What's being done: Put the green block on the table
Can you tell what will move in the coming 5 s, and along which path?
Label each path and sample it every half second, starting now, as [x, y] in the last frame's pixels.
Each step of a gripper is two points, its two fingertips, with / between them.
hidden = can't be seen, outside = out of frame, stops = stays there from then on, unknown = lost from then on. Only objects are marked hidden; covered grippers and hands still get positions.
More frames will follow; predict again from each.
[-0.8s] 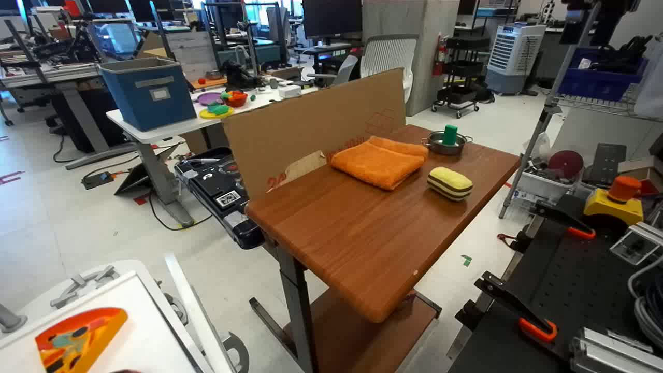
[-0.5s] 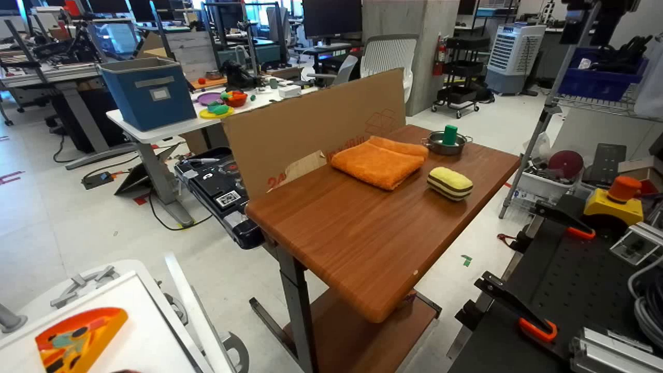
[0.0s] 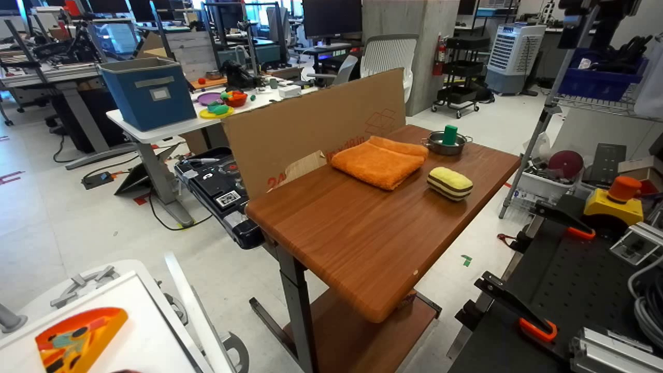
green block: [450, 138] [450, 138] [450, 138] [450, 138] [449, 137] [446, 134] [444, 127] [471, 125] [498, 134] [497, 161] [487, 165]
gripper: [598, 49]/[569, 50] [536, 83]/[507, 88] [495, 92]/[469, 99] [478, 106]/[457, 116] [469, 128]/[451, 138] [453, 134]/[447, 138] [451, 123]/[448, 126] [469, 112]/[467, 115] [505, 131]/[503, 133] [503, 160]/[501, 163] [494, 163]/[491, 167]

